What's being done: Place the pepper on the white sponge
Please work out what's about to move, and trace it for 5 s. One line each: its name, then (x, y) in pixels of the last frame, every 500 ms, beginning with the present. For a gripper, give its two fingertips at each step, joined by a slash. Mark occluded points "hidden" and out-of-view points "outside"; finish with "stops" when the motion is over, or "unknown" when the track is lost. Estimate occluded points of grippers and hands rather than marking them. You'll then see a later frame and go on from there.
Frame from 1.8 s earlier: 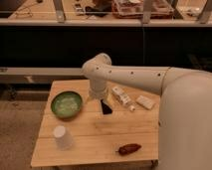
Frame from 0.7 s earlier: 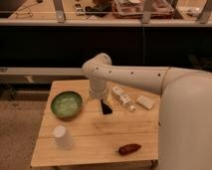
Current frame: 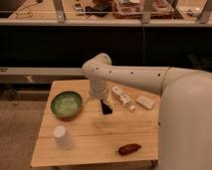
robot's right gripper: (109, 108)/(87, 104) (109, 108)/(87, 104) (114, 110)/(92, 103) (127, 122)/(105, 109) (131, 127)/(109, 113) (135, 132)/(113, 117) (142, 143)/(121, 125) (148, 149)/(128, 129) (148, 155)/(132, 132) (152, 156)/(136, 132) (152, 156)/(136, 133)

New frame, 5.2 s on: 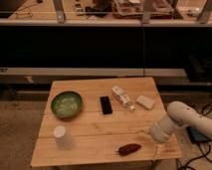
dark red pepper: (129, 149) (129, 149) (129, 149) (129, 151) (129, 151) (129, 152) (129, 152) (130, 153) (131, 141) (131, 133) (130, 127)
robot's right gripper: (151, 157)/(135, 134) (146, 158)/(130, 136) (141, 157)/(129, 140) (138, 154)/(130, 142) (138, 153)/(130, 140) (138, 153)/(129, 141) (135, 150)/(132, 145) (134, 149)/(132, 145) (136, 138)/(133, 134) (135, 124)/(133, 120) (135, 122)/(133, 118)

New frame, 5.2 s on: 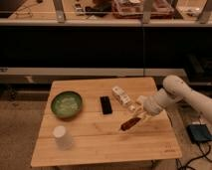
dark red pepper: (130, 124) (136, 115) (144, 109) (150, 105) (152, 103) (149, 101) (146, 99) stops
robot's right gripper: (135, 121)/(133, 117) (142, 113)/(140, 109) (150, 109)/(149, 105) (156, 105)/(157, 101) (157, 105)/(159, 101) (153, 103)/(154, 100) (150, 101)/(152, 98) (149, 99)/(150, 96) (150, 99)/(151, 95) (150, 100)/(152, 97) (149, 101)/(151, 98)

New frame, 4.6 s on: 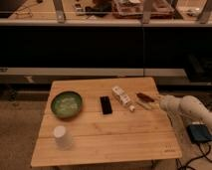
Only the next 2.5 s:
dark red pepper: (145, 98) (145, 98) (145, 99) (147, 97) (149, 96) (150, 95)
robot's right gripper: (150, 100)/(152, 97) (149, 101)/(151, 98) (147, 103)/(152, 96) (145, 107)/(154, 91) (145, 107)/(154, 90) (148, 105)/(157, 88)

